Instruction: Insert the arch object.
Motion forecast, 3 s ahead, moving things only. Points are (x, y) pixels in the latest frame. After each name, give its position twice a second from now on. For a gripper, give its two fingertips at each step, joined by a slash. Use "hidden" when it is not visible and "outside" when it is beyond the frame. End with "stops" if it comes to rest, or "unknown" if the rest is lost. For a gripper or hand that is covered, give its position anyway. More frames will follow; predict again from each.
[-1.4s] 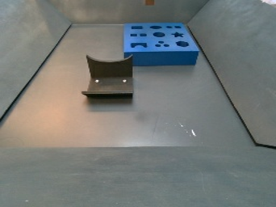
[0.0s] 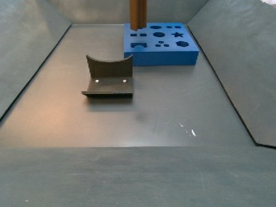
brown arch peg: (138, 14) (135, 17) (136, 18) (137, 19) (138, 22) (139, 26) (140, 29)
robot gripper: outside outside outside outside (138, 4)/(137, 1) (138, 13)/(137, 9) (139, 18)/(138, 14)

